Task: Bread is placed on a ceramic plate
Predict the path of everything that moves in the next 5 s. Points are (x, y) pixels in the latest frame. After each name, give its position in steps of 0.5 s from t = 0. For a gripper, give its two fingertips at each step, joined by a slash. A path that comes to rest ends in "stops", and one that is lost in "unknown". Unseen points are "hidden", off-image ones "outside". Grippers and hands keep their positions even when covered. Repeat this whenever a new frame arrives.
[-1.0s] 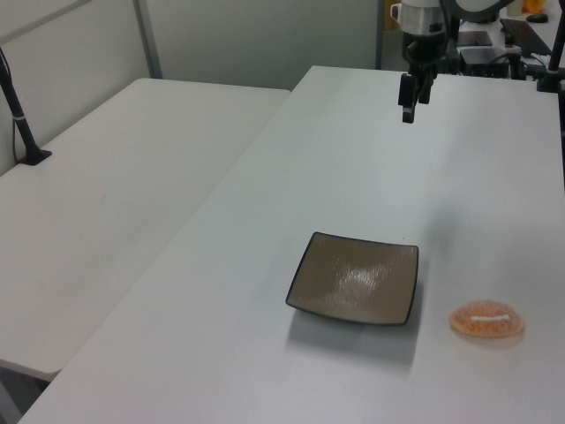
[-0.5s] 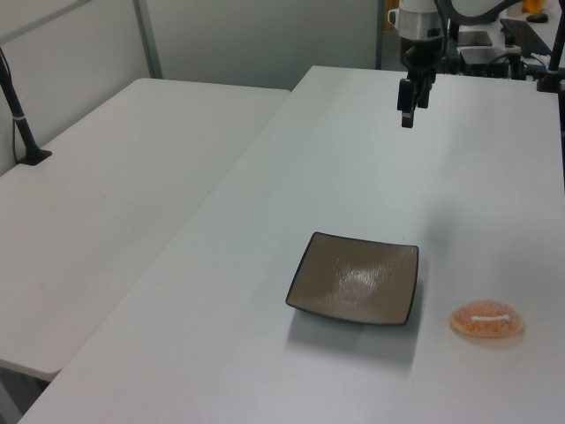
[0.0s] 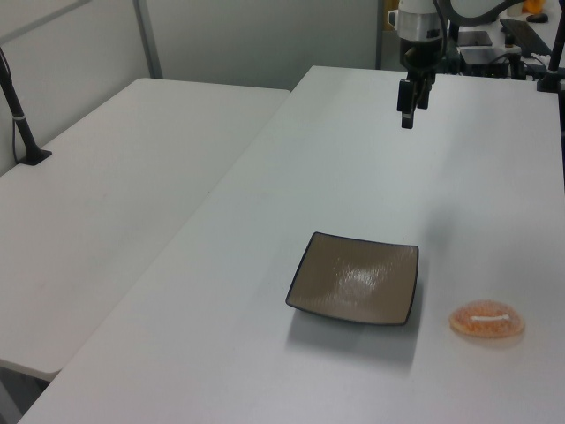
oval bread roll: (486, 319) (486, 319) (486, 319) (486, 319) (486, 319) (486, 319) (486, 319) (486, 322) (440, 281) (393, 260) (362, 268)
gripper: (422, 109)/(408, 128) (422, 111)/(409, 129) (444, 138)/(440, 162) (466, 183)/(472, 212) (479, 226)/(493, 258) (483, 276)/(498, 311) (481, 303)/(493, 340) (481, 314)/(486, 330) (441, 278)/(440, 290) (391, 246)/(386, 257) (364, 256)/(354, 271)

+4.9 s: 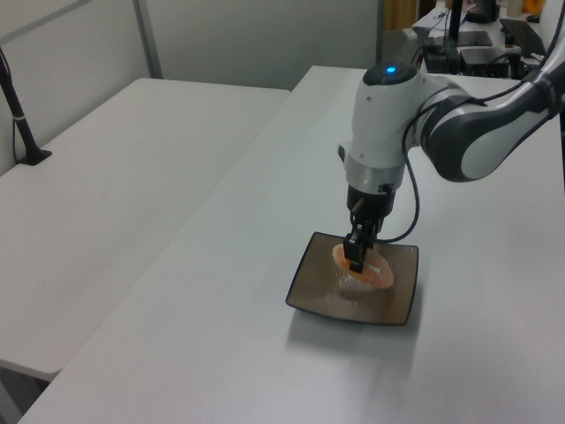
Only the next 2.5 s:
oval bread roll: (363, 266) (357, 279) stops
gripper: (365, 256)/(357, 268) (366, 244)/(345, 272) (367, 224)/(347, 251) (400, 176)/(390, 207) (418, 115)/(405, 139) (413, 105)/(399, 124)

